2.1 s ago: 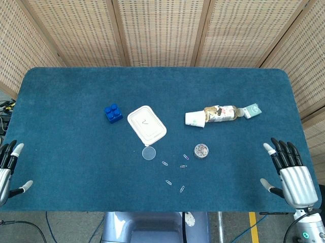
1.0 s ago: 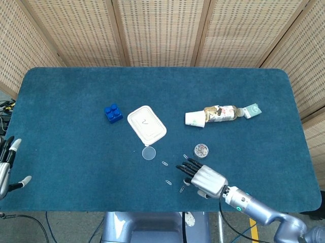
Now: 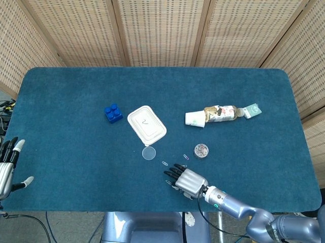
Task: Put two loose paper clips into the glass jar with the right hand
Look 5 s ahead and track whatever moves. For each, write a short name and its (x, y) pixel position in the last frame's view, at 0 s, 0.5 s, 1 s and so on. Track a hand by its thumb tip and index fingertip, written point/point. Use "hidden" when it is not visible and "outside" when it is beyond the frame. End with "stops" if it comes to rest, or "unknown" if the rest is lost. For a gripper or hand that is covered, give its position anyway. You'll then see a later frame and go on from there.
silver paper clip: (182, 189) (182, 189) (182, 189) hidden hidden hidden hidden hidden hidden hidden (200, 149)
right robot hand: (183, 193)/(176, 189) (182, 192)/(176, 188) (180, 190)/(176, 188) (179, 189)/(177, 188) (179, 187)/(177, 185) (181, 181)/(179, 179) (183, 167)/(180, 165) (196, 150)/(194, 148) (198, 150)/(195, 148) (201, 149)/(198, 145) (204, 153)/(196, 144)

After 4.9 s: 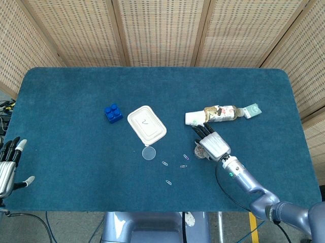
right robot hand: (204, 153)/(197, 144) (205, 155)/(192, 142) (185, 175)/(179, 168) (171, 186)/(167, 182) (170, 184)/(167, 183) (172, 181)/(170, 179) (174, 177)/(172, 174) (174, 180)/(169, 174) stops

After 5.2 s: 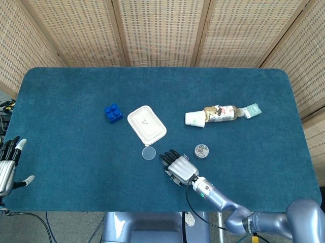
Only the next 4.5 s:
silver paper clip: (172, 178) (172, 178) (172, 178) hidden hidden hidden hidden (201, 150) stops
right robot hand: (174, 180)/(170, 175) (173, 180)/(171, 176) (173, 179)/(171, 177) (172, 174)/(170, 171) (186, 154)/(184, 151) (195, 151)/(192, 148) (199, 150)/(197, 147) (201, 151)/(197, 146) (207, 147)/(201, 139) (238, 159)/(236, 129)

